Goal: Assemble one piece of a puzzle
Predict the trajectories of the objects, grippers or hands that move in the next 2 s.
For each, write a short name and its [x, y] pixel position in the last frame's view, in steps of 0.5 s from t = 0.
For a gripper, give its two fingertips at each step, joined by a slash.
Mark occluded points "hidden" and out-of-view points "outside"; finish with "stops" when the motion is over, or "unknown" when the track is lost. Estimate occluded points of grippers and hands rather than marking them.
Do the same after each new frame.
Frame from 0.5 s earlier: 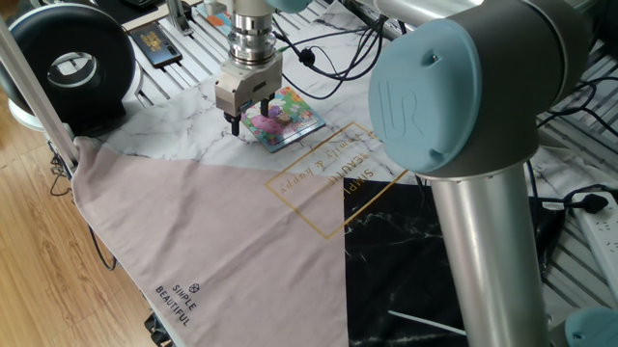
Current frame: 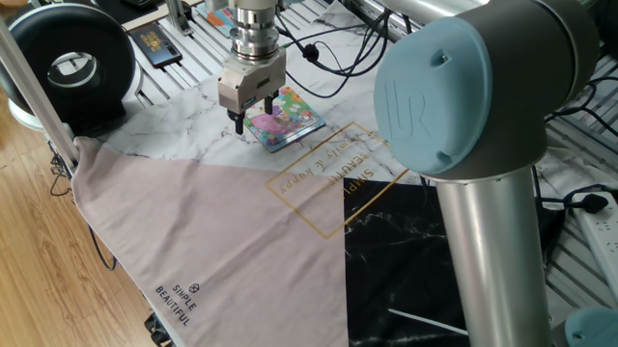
gripper: [240, 131]/[268, 114] [241, 118]/[262, 102] [244, 99]/[246, 97] [225, 120]/[228, 118] [213, 143]/[216, 141]

